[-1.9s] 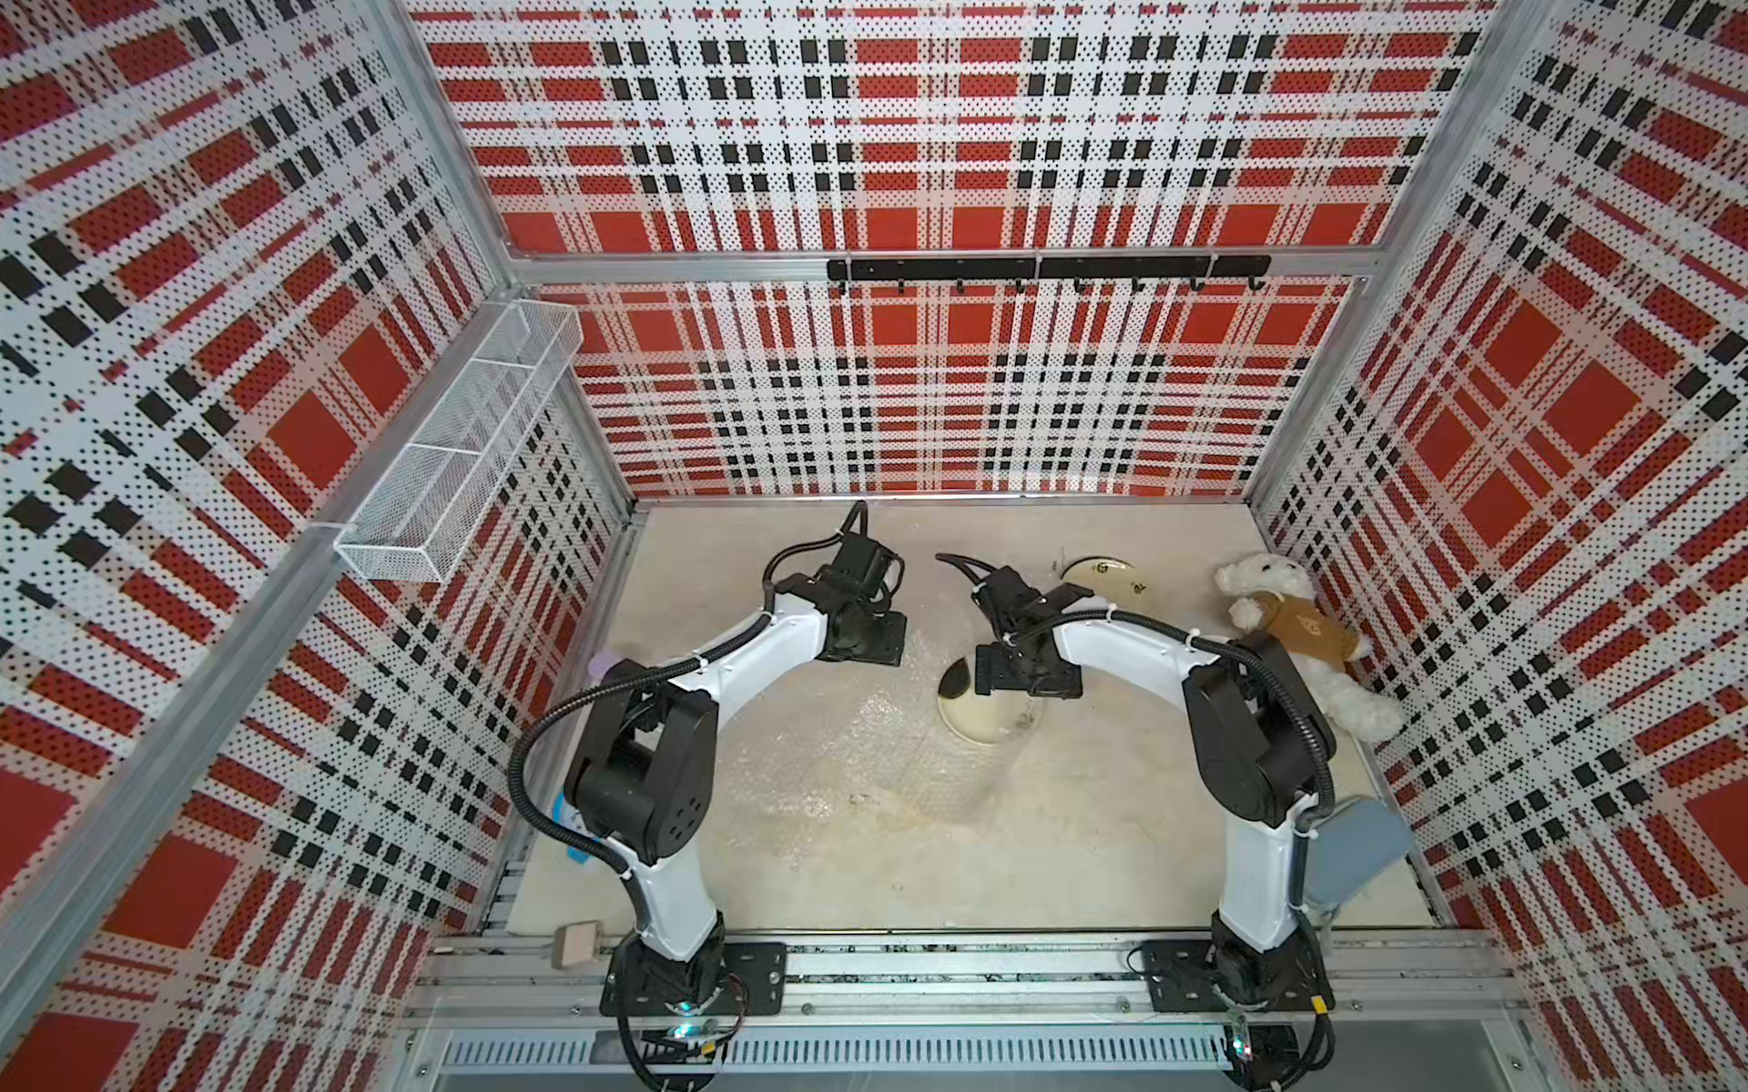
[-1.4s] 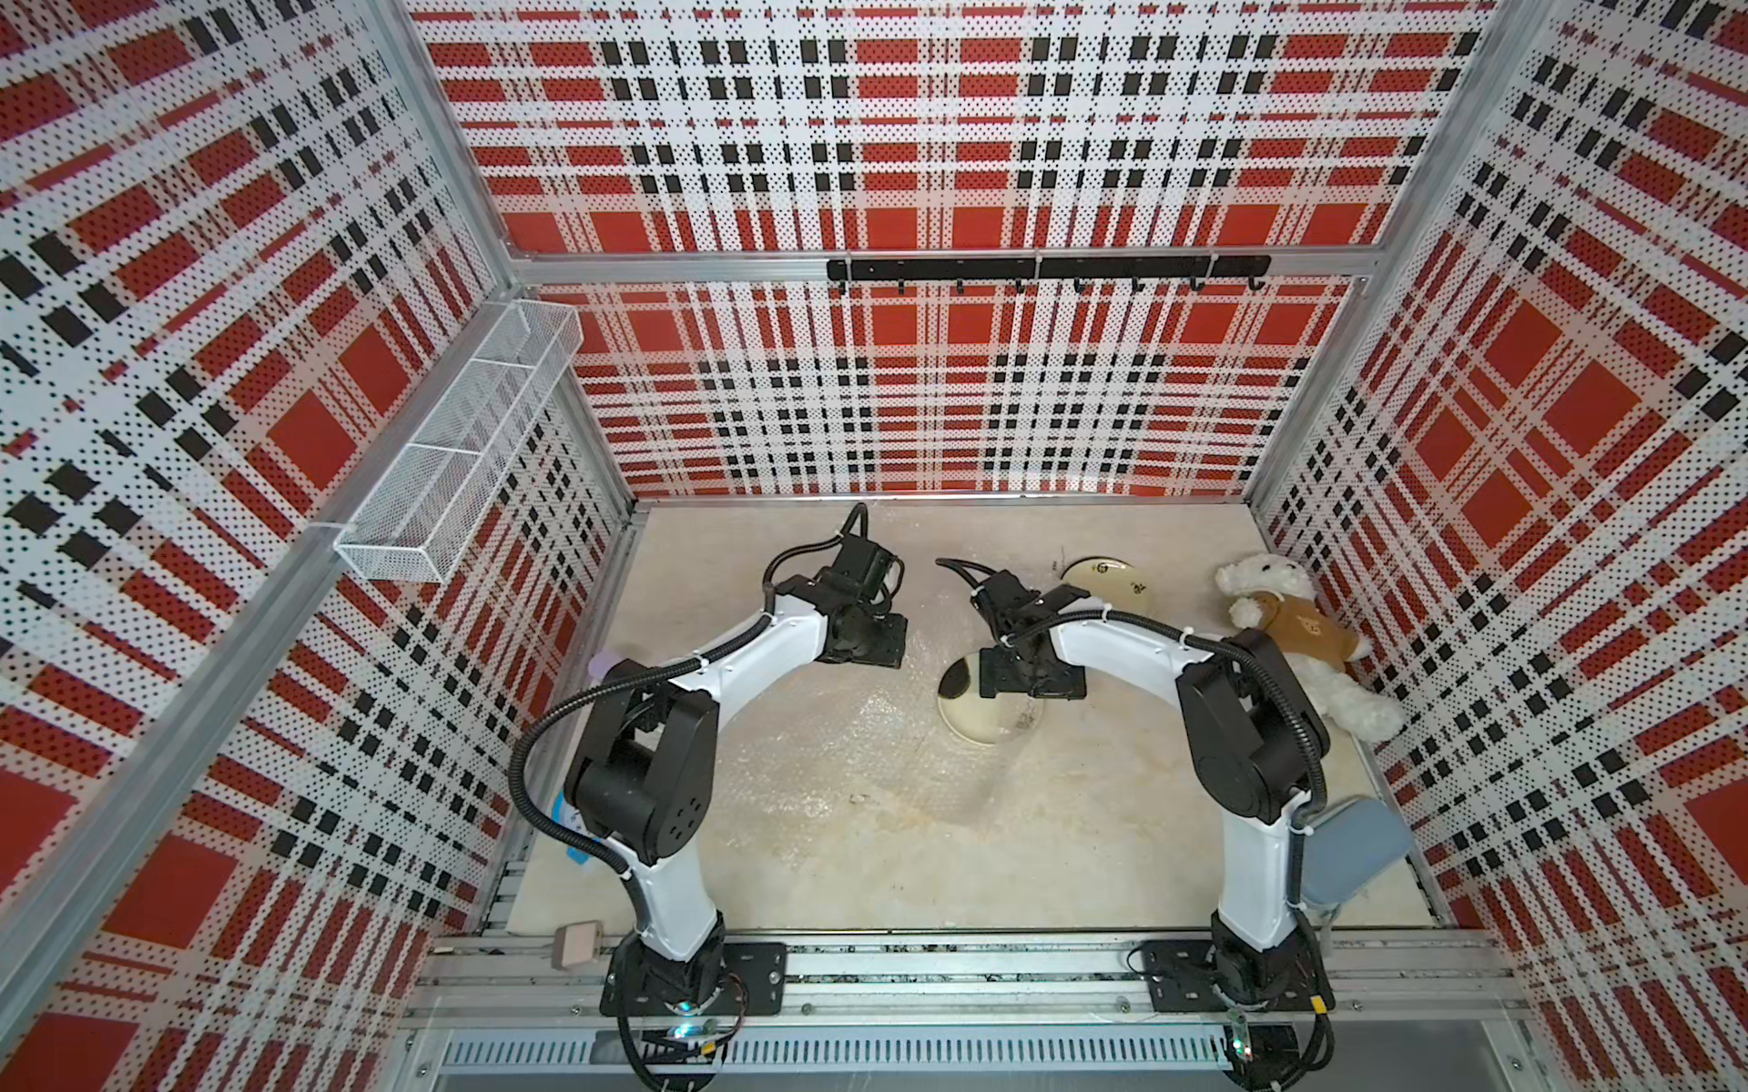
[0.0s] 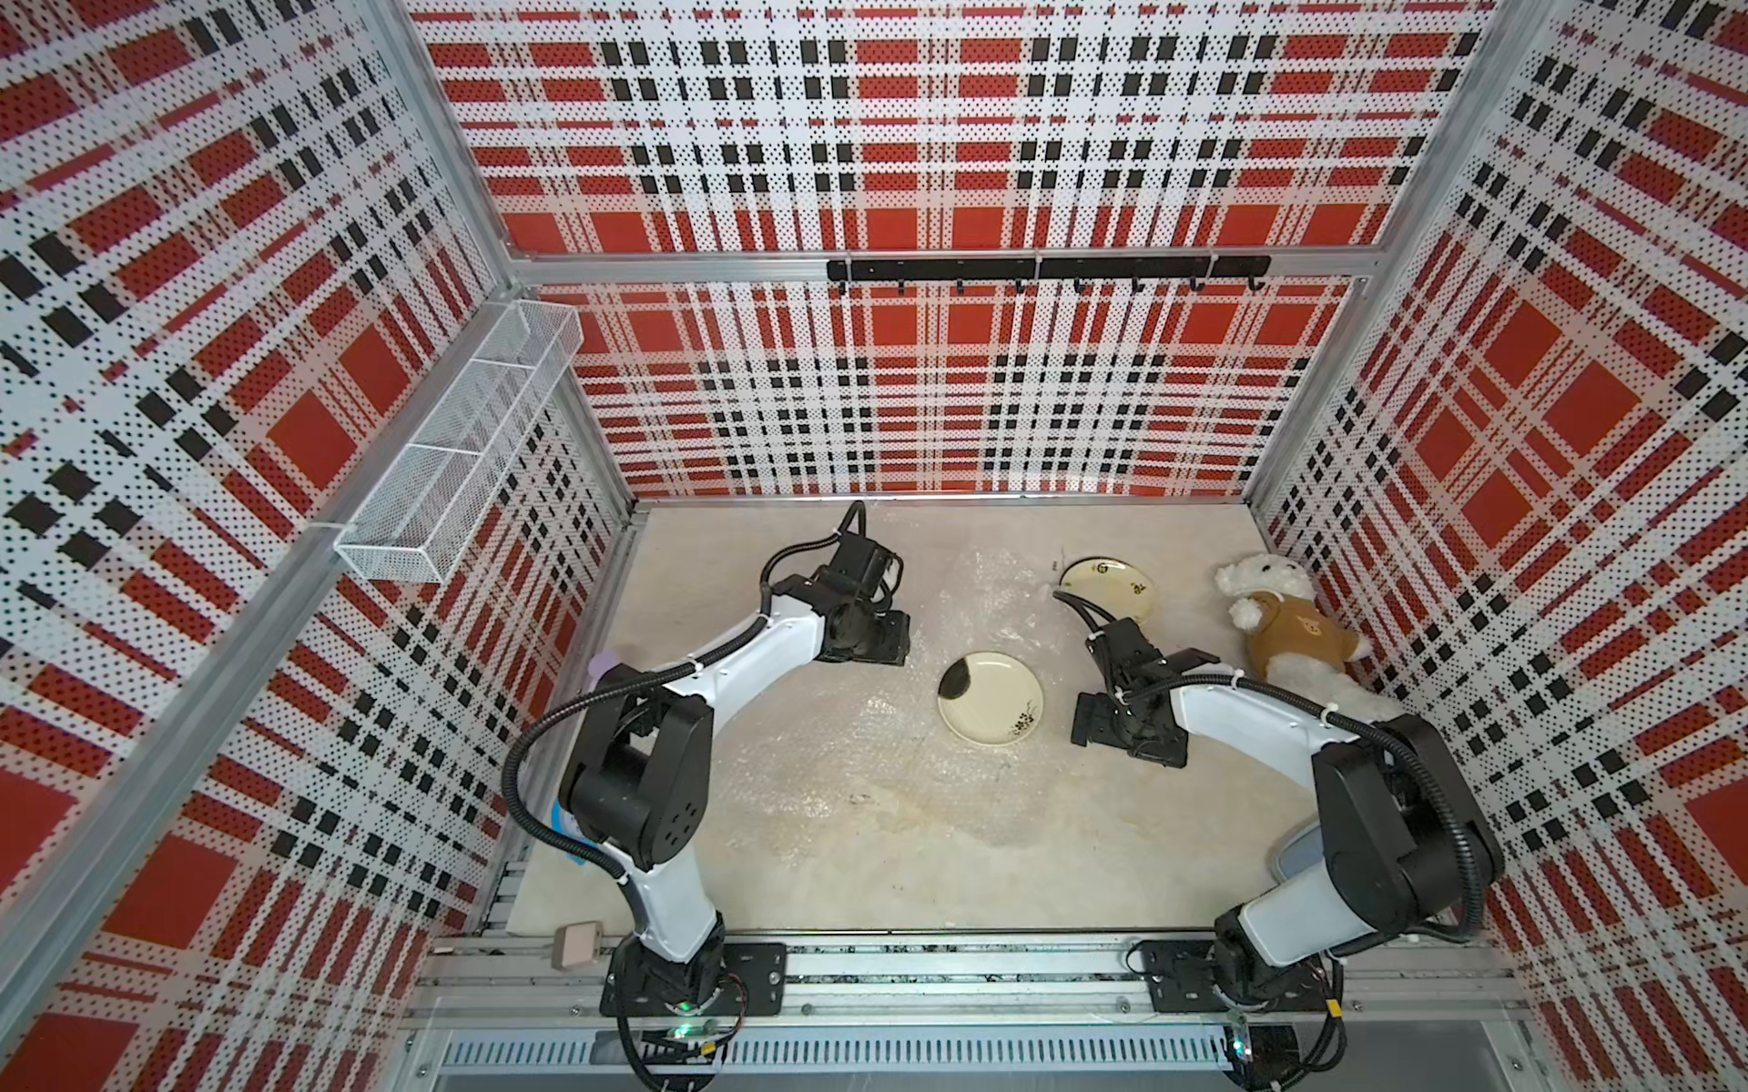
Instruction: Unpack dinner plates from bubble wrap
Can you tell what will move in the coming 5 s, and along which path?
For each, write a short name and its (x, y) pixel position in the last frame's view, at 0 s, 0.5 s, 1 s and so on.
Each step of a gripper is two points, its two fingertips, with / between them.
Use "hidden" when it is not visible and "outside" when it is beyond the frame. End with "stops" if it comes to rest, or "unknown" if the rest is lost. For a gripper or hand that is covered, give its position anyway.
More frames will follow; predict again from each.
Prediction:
robot's left gripper: (875, 646)/(910, 648) (908, 643)/(958, 650) (911, 642)/(960, 642) (889, 646)/(937, 640) stops
robot's right gripper: (1087, 733)/(1155, 749) (1103, 706)/(1168, 731) (1013, 638)/(1067, 654) (990, 646)/(1041, 666) (1026, 678)/(1078, 704) (1021, 681)/(1063, 703) (1020, 682)/(1047, 697) (1024, 694)/(1047, 707) stops

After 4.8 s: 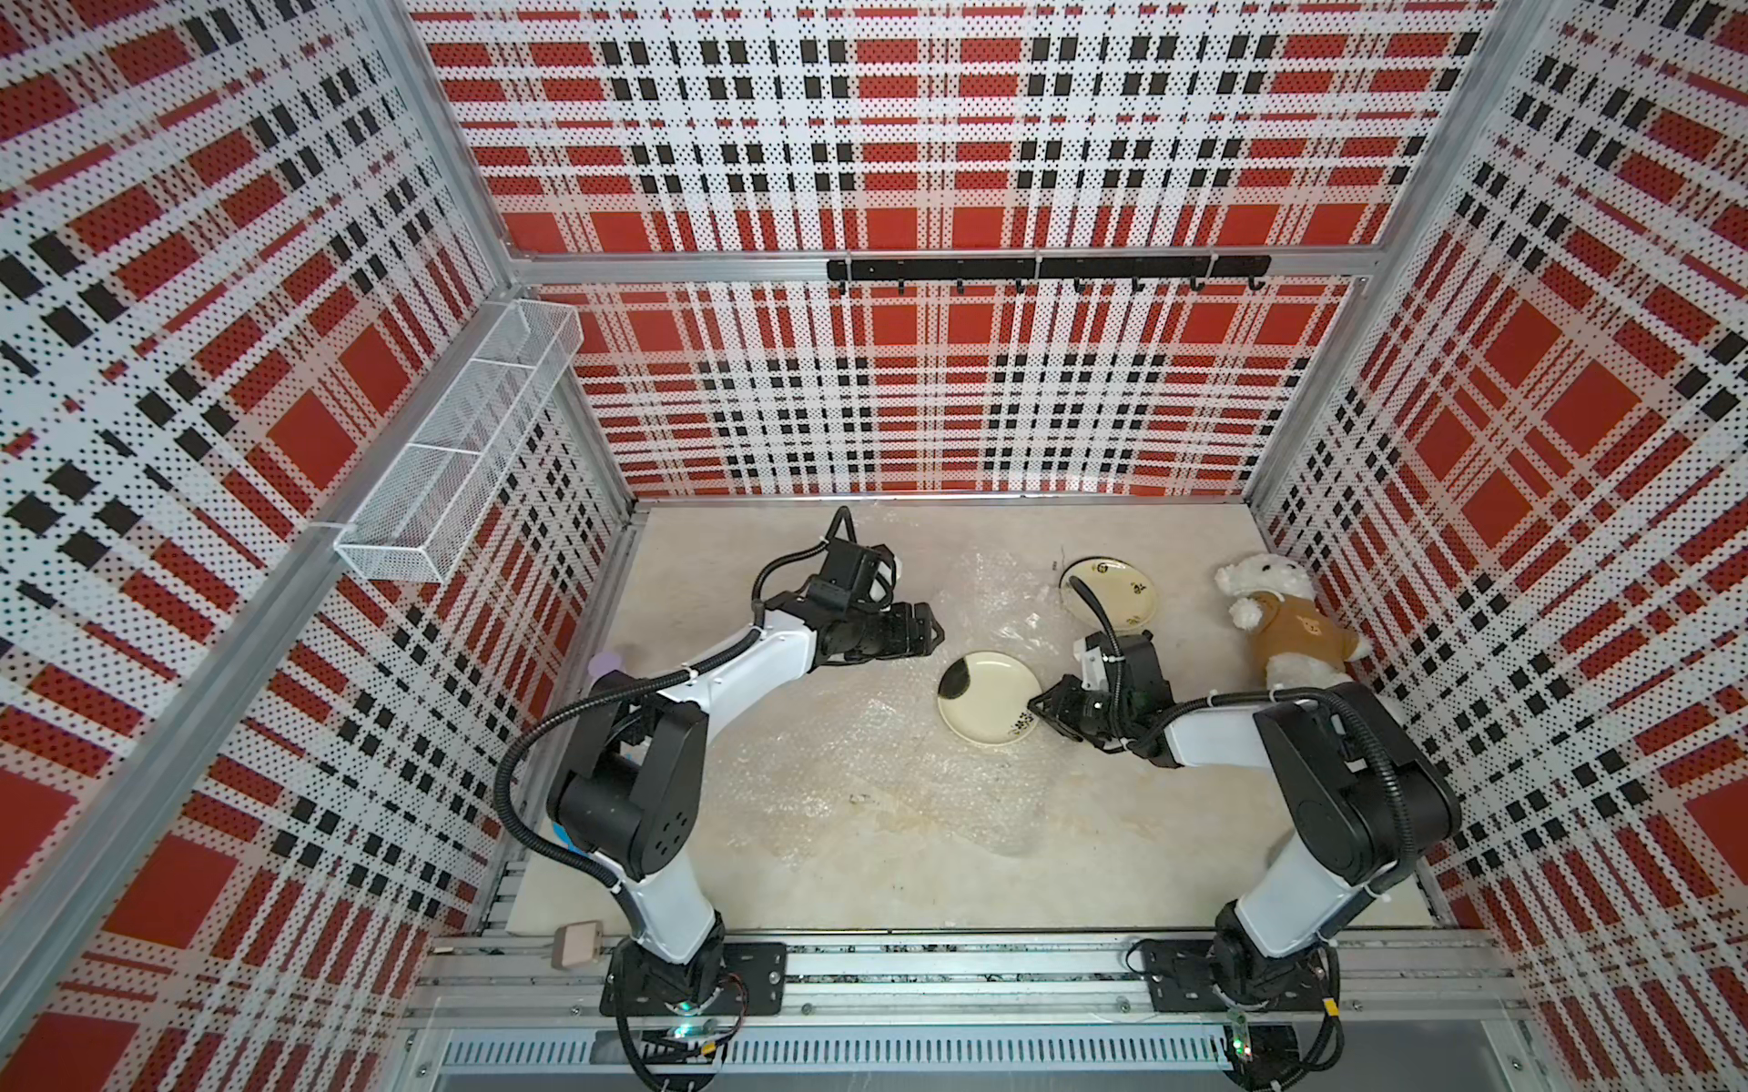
cream plate with dark patch: (989, 696) (993, 687) (998, 679) (1009, 675) (1041, 657) (1071, 613) (1100, 569) stops
robot's right gripper: (1029, 704)/(1036, 709) (1033, 706)/(1035, 707) (1039, 692)/(1041, 693) (1050, 689)/(1052, 690) (1087, 676)/(1089, 678) (1143, 584)/(1145, 586) (1145, 575)/(1146, 576) (1151, 585)/(1153, 587) (1145, 595)/(1146, 597) stops

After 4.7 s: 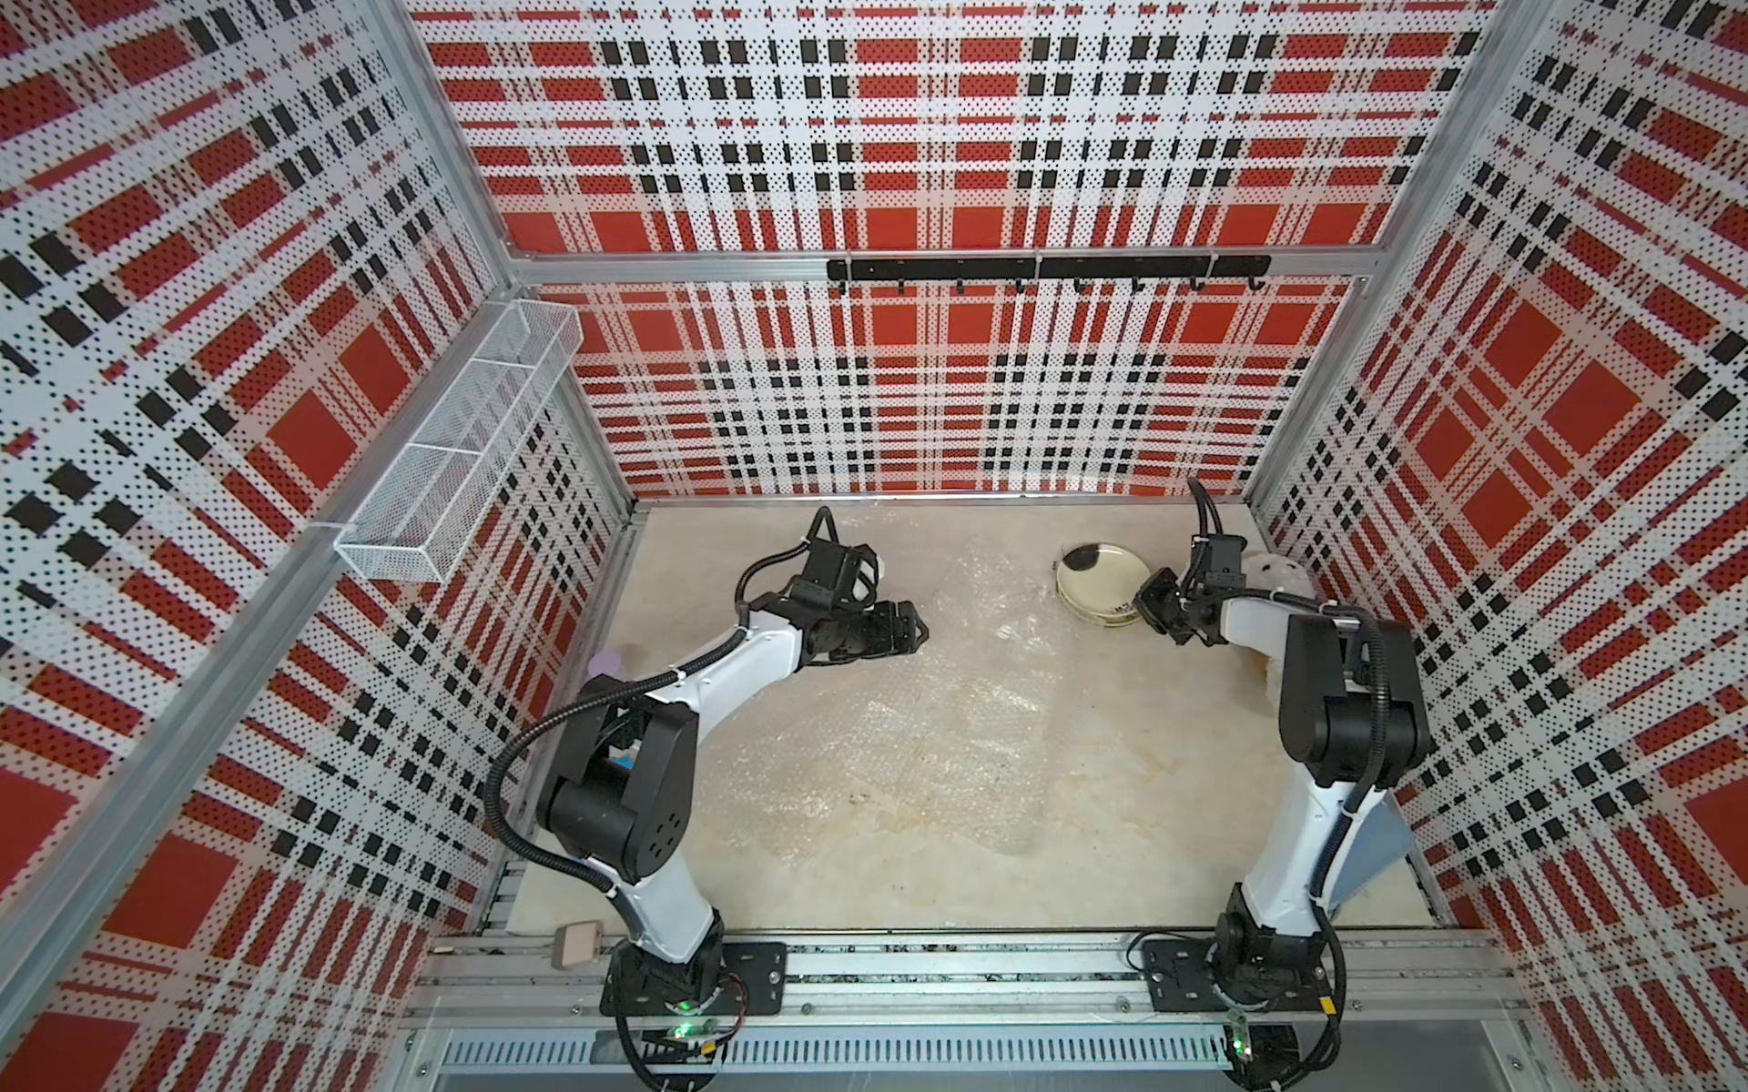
robot's left gripper: (880, 642)/(926, 633) (875, 640)/(923, 632) (867, 637)/(925, 631) (870, 620)/(928, 616) (874, 621)/(930, 628) (895, 619)/(936, 627) (912, 638)/(947, 647) (925, 648)/(934, 650) (922, 631)/(929, 632) (868, 608)/(907, 610) (900, 649)/(937, 651)
robot's right gripper: (1136, 599)/(1142, 606) (1147, 601)/(1157, 613) (1141, 601)/(1158, 615) (1109, 621)/(1143, 642) (1087, 629)/(1137, 654) (1086, 675)/(1136, 703) stops

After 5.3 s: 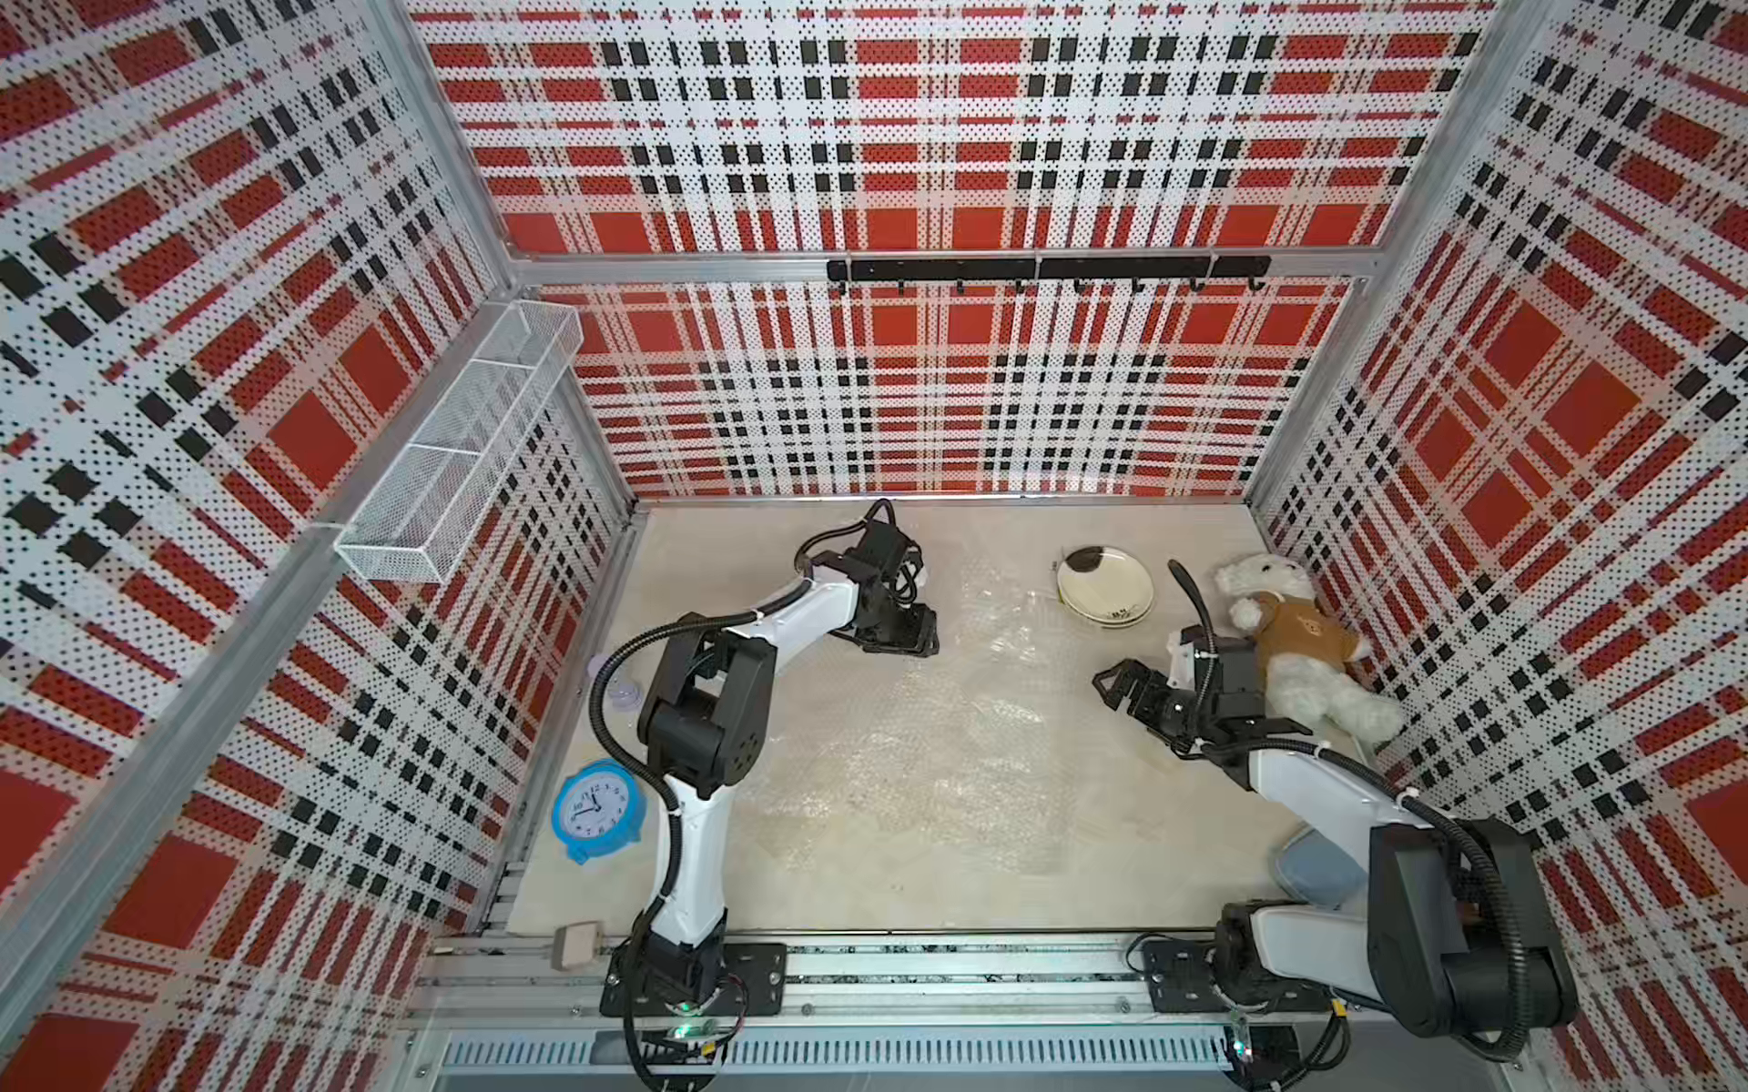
clear bubble wrap sheet: (923, 715) (923, 715) (923, 715) (884, 699) (840, 684) (811, 673) (805, 670) stops
robot's left gripper: (905, 647)/(939, 650) (914, 656)/(930, 657) (920, 658)/(923, 659) (890, 619)/(893, 619) (848, 596)/(851, 596) (812, 566)/(814, 566) (795, 580)/(810, 583) (758, 572)/(790, 576) (767, 565)/(834, 564) stops
robot's right gripper: (1096, 679)/(1143, 710) (1097, 679)/(1143, 710) (1096, 682)/(1143, 713) (1098, 682)/(1144, 714) (1098, 682)/(1144, 714) (1098, 682)/(1144, 714) (1098, 684)/(1144, 716) (1098, 685)/(1144, 717) (1107, 671)/(1158, 701) (1129, 609)/(1194, 624) (1148, 589)/(1219, 596)

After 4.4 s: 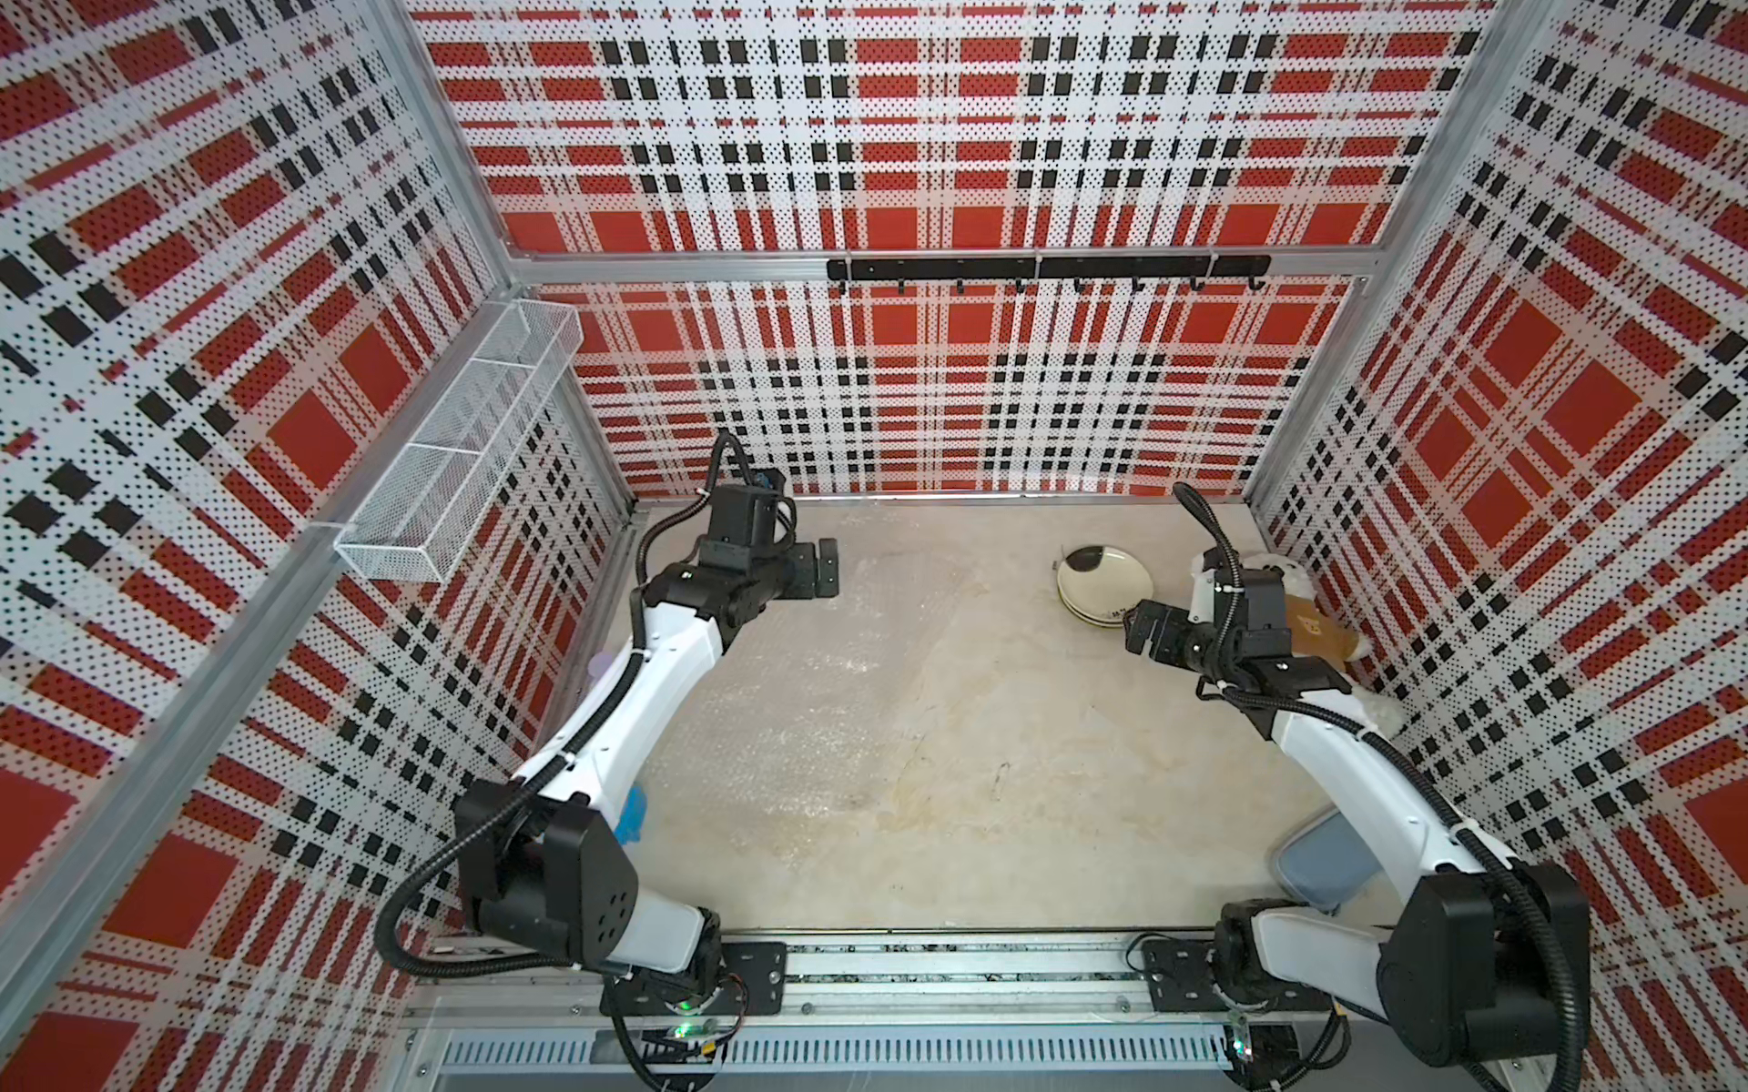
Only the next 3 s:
robot's left gripper: (765, 560)/(835, 559) (758, 564)/(829, 565) (749, 597)/(819, 601) (677, 645)/(754, 639) (700, 648)/(769, 646) (705, 636)/(773, 635) (706, 630)/(774, 629)
robot's right gripper: (1125, 618)/(1188, 635) (1146, 591)/(1217, 599) (1131, 596)/(1199, 595) (1127, 604)/(1195, 599) (1140, 652)/(1210, 649) (1132, 649)/(1201, 644) (1131, 639)/(1197, 636)

